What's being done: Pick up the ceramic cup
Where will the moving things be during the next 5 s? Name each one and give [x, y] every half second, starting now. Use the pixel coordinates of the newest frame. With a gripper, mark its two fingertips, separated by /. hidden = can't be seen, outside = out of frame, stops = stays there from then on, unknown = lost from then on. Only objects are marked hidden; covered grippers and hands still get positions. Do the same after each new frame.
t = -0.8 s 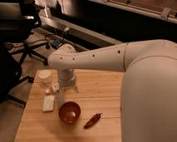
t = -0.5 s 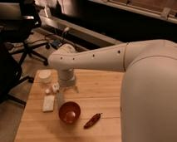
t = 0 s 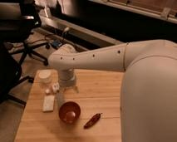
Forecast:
white ceramic cup: [45, 77] [45, 77] [45, 77] [45, 77] [45, 77] [45, 77] [45, 77] [45, 77] [46, 77] [48, 77] [49, 76]
robot's right gripper: [62, 94]/[79, 92] [62, 94]/[79, 92] [62, 94]/[79, 92] [58, 87]/[75, 85] [53, 78]/[69, 76] [48, 75]/[63, 72] [44, 73]/[59, 70] [44, 73]/[58, 70] [47, 75]/[56, 73] [53, 76]/[54, 76] [56, 74]/[57, 74]

